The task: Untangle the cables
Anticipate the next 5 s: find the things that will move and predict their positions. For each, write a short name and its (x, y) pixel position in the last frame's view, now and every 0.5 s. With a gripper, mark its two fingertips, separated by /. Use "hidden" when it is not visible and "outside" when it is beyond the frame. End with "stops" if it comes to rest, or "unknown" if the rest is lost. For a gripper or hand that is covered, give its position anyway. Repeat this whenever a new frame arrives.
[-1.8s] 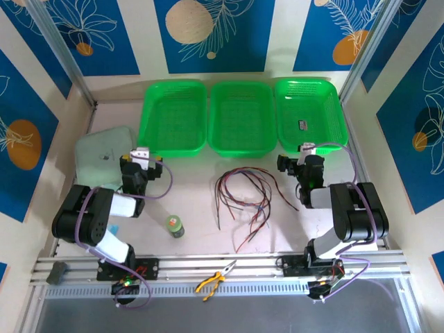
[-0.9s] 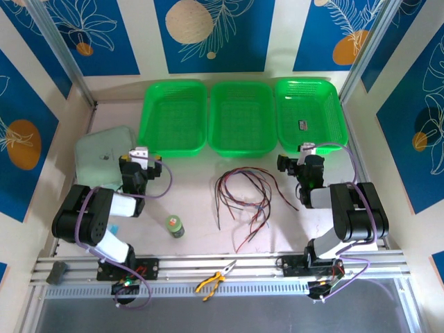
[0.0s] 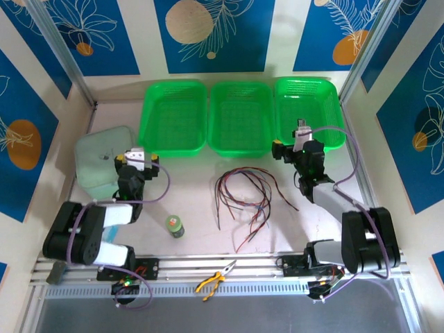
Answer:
red cable: (253, 186) (253, 186) (253, 186) (253, 186) (253, 186) (253, 186) (253, 186) (253, 186) (253, 187) (256, 182) (259, 178)
robot's left gripper: (125, 156)/(151, 156) (117, 148)/(144, 146) (140, 161)/(165, 159) (158, 174)/(182, 174) (162, 180)/(185, 178) (163, 183)/(185, 181) stops
robot's right gripper: (279, 142)/(303, 140) (276, 150)/(301, 150) (254, 188)/(277, 187) (246, 197)/(259, 195) (234, 184)/(241, 183) (225, 185)/(229, 184) (221, 187)/(225, 186) (221, 188)/(224, 187) (222, 189)/(222, 189) (226, 178)/(226, 178) (238, 161)/(238, 161)

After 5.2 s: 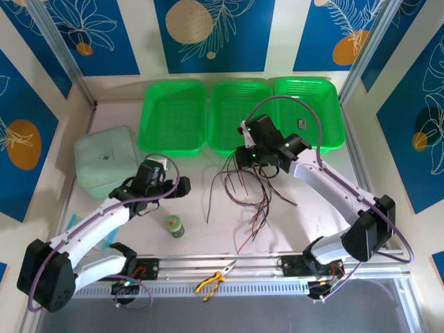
thin black cable: (236, 178) (237, 170) (236, 163) (236, 156) (235, 153) (235, 149) (232, 153) (230, 153) (228, 152) (223, 146) (210, 146)
red cable: (259, 176) (258, 165) (255, 157) (254, 151) (256, 151) (258, 150) (255, 148) (252, 148) (253, 148) (252, 136) (217, 147)
red cable: (250, 196) (250, 193) (249, 190) (248, 187) (246, 187) (245, 187) (244, 187) (243, 187) (243, 187) (241, 187) (239, 188)
black cable: (252, 187) (253, 179) (253, 175) (255, 176) (254, 189) (254, 201) stops
black cable: (252, 186) (253, 178) (253, 173) (255, 175) (255, 189) (255, 203) stops
blue cable: (248, 194) (248, 194) (247, 194) (246, 195) (243, 197) (241, 199) stops
robot's left gripper: (164, 186)/(186, 184) (167, 185)/(189, 183) (168, 184)/(190, 182) (169, 181)/(191, 180) (170, 179)/(192, 179) (186, 166)/(205, 173) (214, 148)/(227, 167) (222, 128)/(233, 146) (234, 130)/(234, 131) (219, 122)/(220, 123) (205, 125)/(205, 125)
robot's right gripper: (239, 158)/(240, 158) (244, 144)/(244, 144) (246, 146)/(246, 146) (253, 131)/(254, 131) (258, 123)/(259, 123) (257, 130)/(257, 130) (254, 128)/(254, 127) (251, 129)/(251, 129) (251, 130)/(251, 130) (280, 128)/(280, 128) (300, 127)/(300, 127)

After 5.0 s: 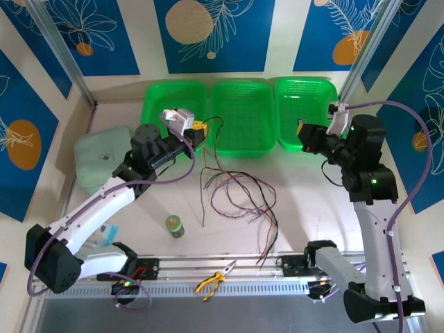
thin black cable: (210, 146) (215, 149) (218, 150) (217, 149) (217, 147) (216, 139) (215, 133) (212, 130) (207, 127) (198, 122) (186, 114)
red cable: (217, 147) (221, 149) (222, 150) (222, 151) (222, 150) (221, 142) (221, 138) (219, 136) (216, 136) (222, 131) (244, 119)
red cable: (239, 188) (239, 189) (239, 189) (239, 189) (239, 189) (233, 193) stops
robot's left gripper: (205, 125)/(205, 125) (214, 131)/(214, 131) (215, 130)/(216, 131) (216, 130)/(216, 131) (215, 128)/(216, 128) (212, 124)/(212, 124) (211, 116)/(211, 116) (211, 111)/(211, 112) (209, 113)/(209, 114) (187, 111)/(187, 112) (168, 112)/(169, 112)
robot's right gripper: (300, 126)/(301, 127) (242, 158)/(248, 154) (219, 170)/(223, 163) (205, 152)/(207, 149) (204, 153)/(205, 153) (207, 167)/(214, 155) (218, 166)/(226, 152) (197, 158)/(204, 147) (188, 149)/(188, 149) (234, 144)/(234, 144) (286, 129)/(286, 129)

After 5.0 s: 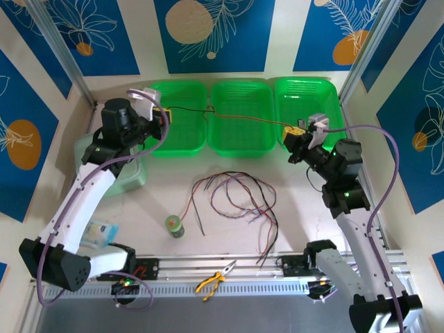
thin black cable: (186, 114) (177, 112) (156, 111) (106, 114) (108, 109) (113, 109) (117, 111) (121, 113) (123, 113) (137, 114) (154, 116)
red cable: (244, 119) (246, 115) (257, 114) (310, 126) (327, 100) (284, 101) (307, 74) (297, 99) (299, 117) (300, 121) (301, 120)
robot's left gripper: (168, 112)/(168, 112) (139, 105)/(140, 105) (97, 105)/(98, 105) (61, 104)/(62, 104) (76, 100)/(77, 99) (86, 98)/(87, 98) (90, 102)/(90, 101) (94, 105)/(95, 105) (96, 105)/(96, 104) (89, 78)/(89, 78) (105, 38)/(105, 38)
robot's right gripper: (286, 129)/(287, 129) (315, 118)/(316, 118) (331, 116)/(332, 116) (357, 108)/(357, 109) (339, 96)/(340, 96) (337, 71)/(337, 71) (345, 56)/(346, 56) (319, 96)/(319, 96) (307, 123)/(326, 135) (308, 126)/(328, 139) (301, 120)/(321, 133)

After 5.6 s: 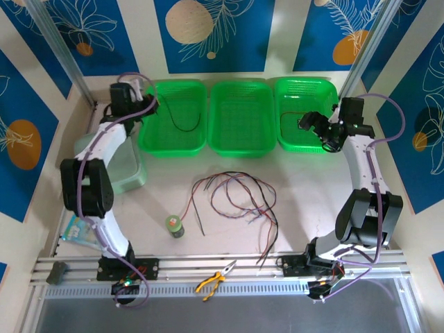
thin black cable: (175, 118) (174, 128) (175, 128) stops
robot's left gripper: (156, 101)/(157, 101) (162, 127)/(178, 123) (158, 111)/(180, 110) (146, 108)/(164, 110) (157, 132)/(170, 133) (161, 144)/(176, 144) (169, 151)/(183, 151) stops
robot's right gripper: (304, 125)/(323, 138) (302, 125)/(322, 139) (300, 129)/(320, 142) (299, 134)/(319, 147) (295, 138)/(316, 150) (270, 189)/(287, 193) (278, 229)/(284, 231) (279, 230)/(284, 232) (277, 229)/(283, 231) (276, 230)/(281, 232) (278, 229)/(278, 229)

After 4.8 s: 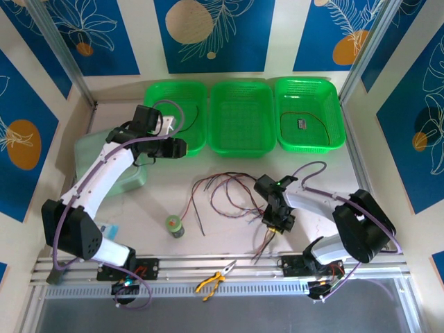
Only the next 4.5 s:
black cable: (253, 204) (250, 188) (252, 172) (258, 152) (251, 128) (242, 111) (239, 106) (240, 107) (237, 121) (234, 160)
black cable: (253, 205) (251, 190) (253, 174) (260, 154) (254, 130) (245, 112) (242, 108) (243, 109) (240, 121) (234, 156)
robot's left gripper: (171, 151)/(184, 151) (170, 150)/(183, 151) (172, 146)/(185, 146) (177, 129)/(190, 130) (192, 115)/(203, 117) (215, 120)/(221, 129) (238, 138)/(240, 143) (238, 139)/(239, 139) (238, 134)/(238, 135) (237, 133)/(237, 133)
robot's right gripper: (277, 230)/(279, 230) (271, 197)/(271, 197) (278, 173)/(278, 173) (276, 148)/(276, 148) (273, 118)/(273, 118) (260, 101)/(261, 101) (257, 98)/(257, 98) (258, 97)/(258, 97) (257, 107)/(264, 106) (259, 124)/(270, 124)

